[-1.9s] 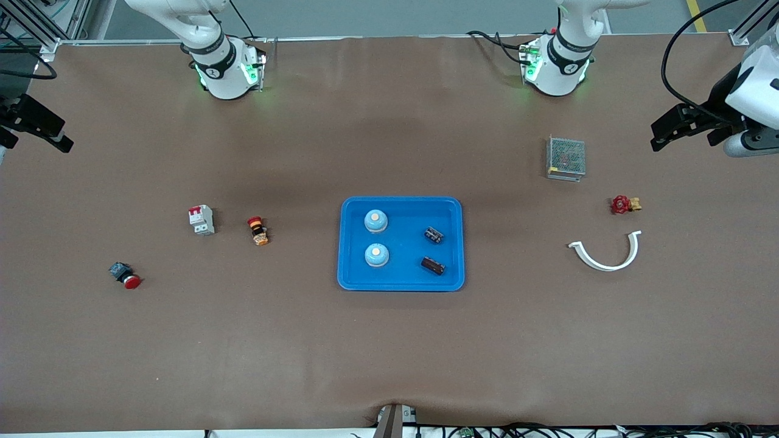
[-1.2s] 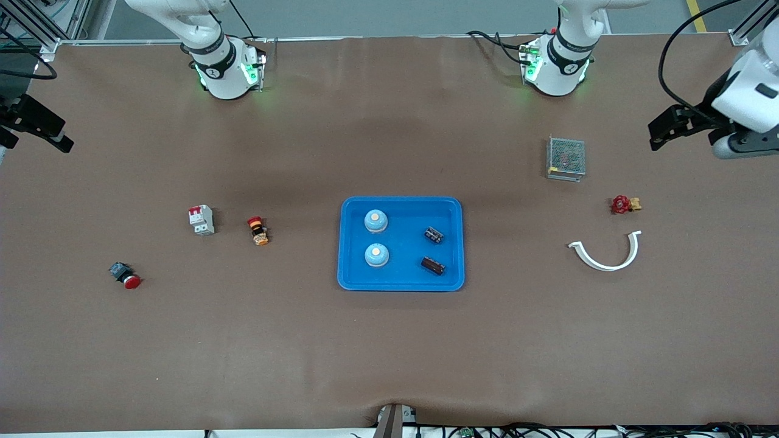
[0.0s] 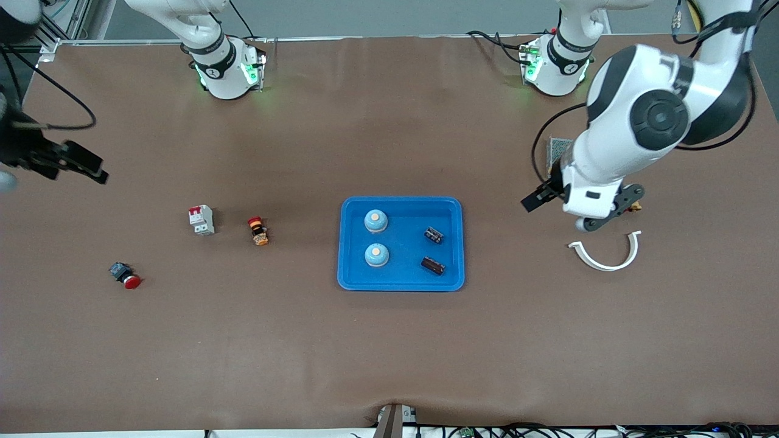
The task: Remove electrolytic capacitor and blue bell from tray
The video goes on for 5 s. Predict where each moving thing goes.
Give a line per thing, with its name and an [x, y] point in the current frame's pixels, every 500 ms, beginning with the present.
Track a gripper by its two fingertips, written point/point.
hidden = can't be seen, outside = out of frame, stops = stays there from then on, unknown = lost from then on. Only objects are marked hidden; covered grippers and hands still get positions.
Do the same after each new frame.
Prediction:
black electrolytic capacitor: [433, 235] [433, 235] [433, 235] [433, 235] [433, 235] [433, 235] [443, 237] [499, 237] [553, 238] stops
robot's left gripper: [529, 204]/[561, 181] [472, 226]/[493, 202] [442, 237]/[456, 218] [432, 243]/[443, 226] [428, 243]/[438, 228] [430, 240]/[436, 231] [433, 243]/[440, 234] [490, 242]/[498, 232] [555, 241]/[563, 232] [552, 237]/[560, 229] [548, 233]/[556, 225]
robot's right gripper: [60, 176]/[105, 180] [146, 205]/[183, 212] [217, 217]/[251, 228] [269, 220]/[300, 235] [322, 226]/[350, 241] [349, 214]/[377, 227] [359, 212]/[386, 225] [362, 215]/[388, 230] stops

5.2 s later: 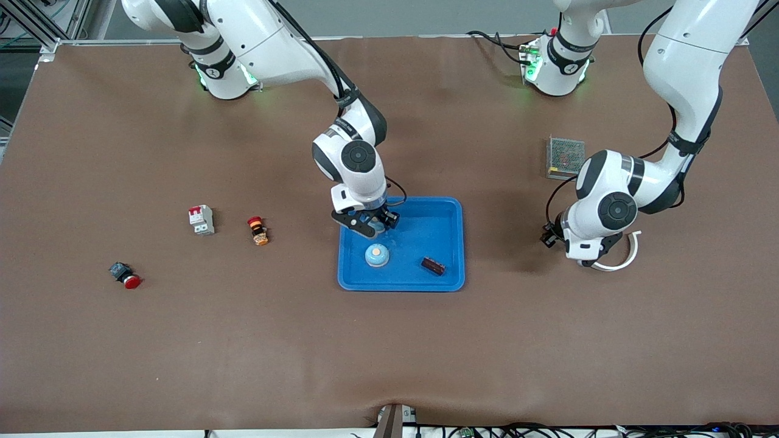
blue bell: [376, 223] [375, 225] [370, 237] [361, 241] [341, 247] [289, 251] [234, 245] [189, 240] [168, 237] [165, 223] [154, 211]
dark brown electrolytic capacitor: [433, 265] [433, 265] [433, 265] [433, 265] [433, 265] [433, 265] [434, 266] [440, 269] [474, 265] [532, 255] [594, 243]
robot's left gripper: [546, 236]/[559, 224] [520, 246]/[541, 223] [465, 257]/[484, 231] [439, 267]/[450, 249] [430, 269]/[441, 251] [427, 272]/[438, 255] [430, 269]/[435, 261] [436, 271]/[441, 262] [472, 265]/[479, 256] [531, 256]/[540, 249] [591, 245]/[601, 239]
robot's right gripper: [368, 216]/[388, 227] [367, 220]/[385, 229] [362, 231]/[381, 241] [352, 234]/[372, 245] [330, 240]/[352, 249] [276, 245]/[301, 250] [220, 241]/[247, 242] [176, 238]/[203, 236] [155, 237]/[180, 233] [155, 223]/[179, 219] [143, 213]/[166, 208]

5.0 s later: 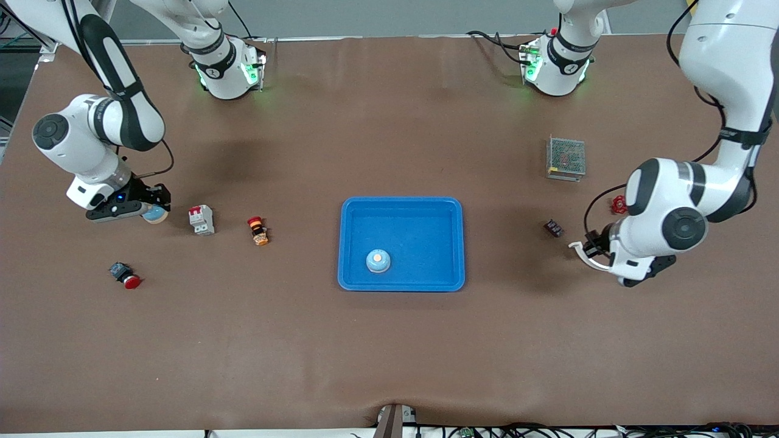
blue bell: [155, 212] [152, 202] [162, 199] [166, 197] [167, 197] [167, 196] [168, 196] [168, 196] [168, 196] [168, 196] hidden
dark brown electrolytic capacitor: [593, 243] [617, 236] [615, 239] [613, 242] [609, 243] stops
robot's left gripper: [589, 245]/[598, 240] [611, 239]/[621, 235] [609, 241]/[620, 239] [611, 242]/[622, 242] [604, 245]/[615, 244] [601, 245]/[612, 244] [595, 245]/[620, 244] [599, 238]/[630, 237] [601, 234]/[638, 232] [623, 233]/[665, 229] [657, 215]/[706, 208]
robot's right gripper: [144, 214]/[167, 209] [142, 203]/[164, 198] [153, 199]/[174, 194] [156, 198]/[176, 194] [156, 198]/[177, 194] [159, 199]/[179, 194] [153, 199]/[181, 193] [147, 207]/[176, 200] [143, 219]/[170, 215] [173, 225]/[201, 229] [213, 226]/[239, 240]

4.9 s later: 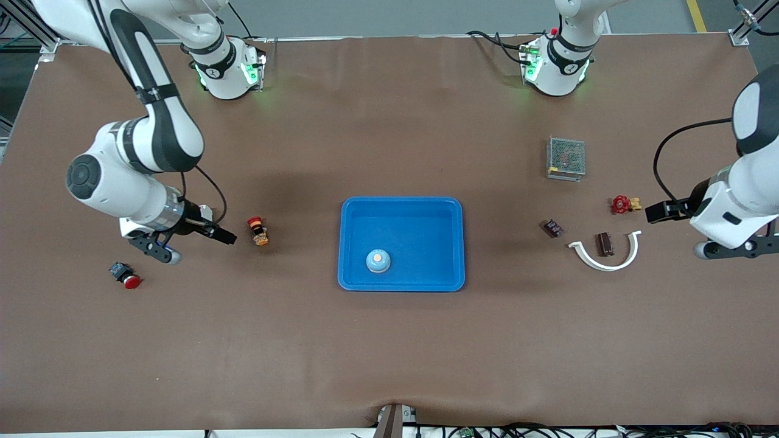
robot's left gripper: [653, 219]/[701, 212] [660, 196]/[712, 189] [651, 174]/[705, 169] [648, 161]/[701, 156] [649, 161]/[700, 156] [649, 162]/[700, 157] [657, 160]/[707, 153] stops
robot's right gripper: [207, 227]/[233, 240] [235, 230]/[259, 249] [299, 232]/[317, 258] [335, 244]/[345, 274] [357, 245]/[363, 276] [370, 245]/[373, 276] [373, 245]/[376, 276] [378, 242]/[382, 272] [378, 242]/[382, 272] [378, 248]/[381, 269] [375, 249]/[380, 270]

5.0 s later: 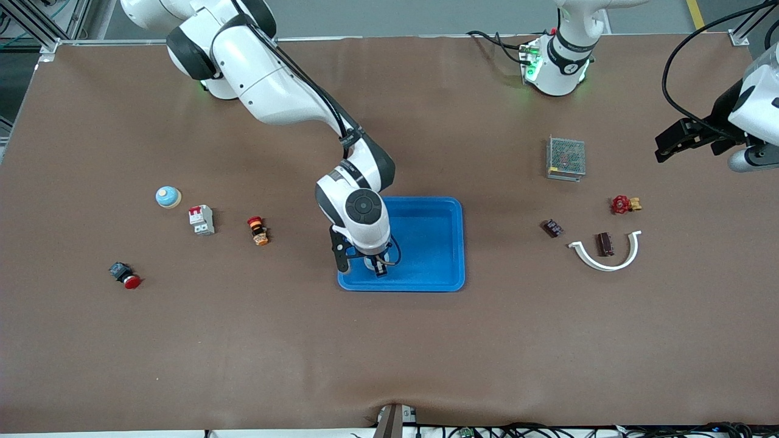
blue bell: [377, 259] [371, 253] [335, 256] [299, 258] [262, 258] [224, 256] [186, 254] [168, 249] [159, 241] [152, 235] [156, 230]
robot's right gripper: [375, 249]/[381, 270] [364, 243]/[379, 260] [343, 243]/[363, 257] [292, 255]/[316, 264] [247, 255]/[273, 260] [204, 254]/[230, 256] [172, 252]/[197, 254] [156, 248]/[180, 249] [153, 240]/[176, 240] [137, 233]/[160, 233] [147, 229]/[169, 228]

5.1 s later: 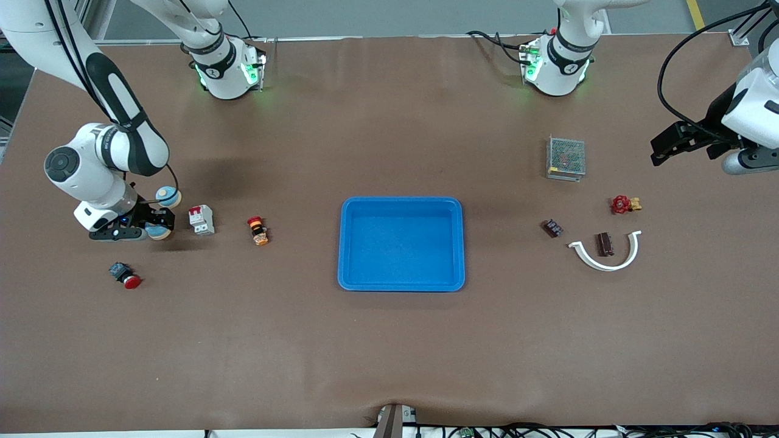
robot's right gripper: [148, 228]/[170, 227] [152, 226]/[173, 225] [151, 225]/[172, 224] [143, 223]/[173, 222] [143, 228]/[173, 227] [130, 243]/[163, 243] [142, 256]/[176, 255] [150, 262]/[183, 261] [124, 254]/[161, 254] [80, 216]/[123, 216] [48, 175]/[98, 172]

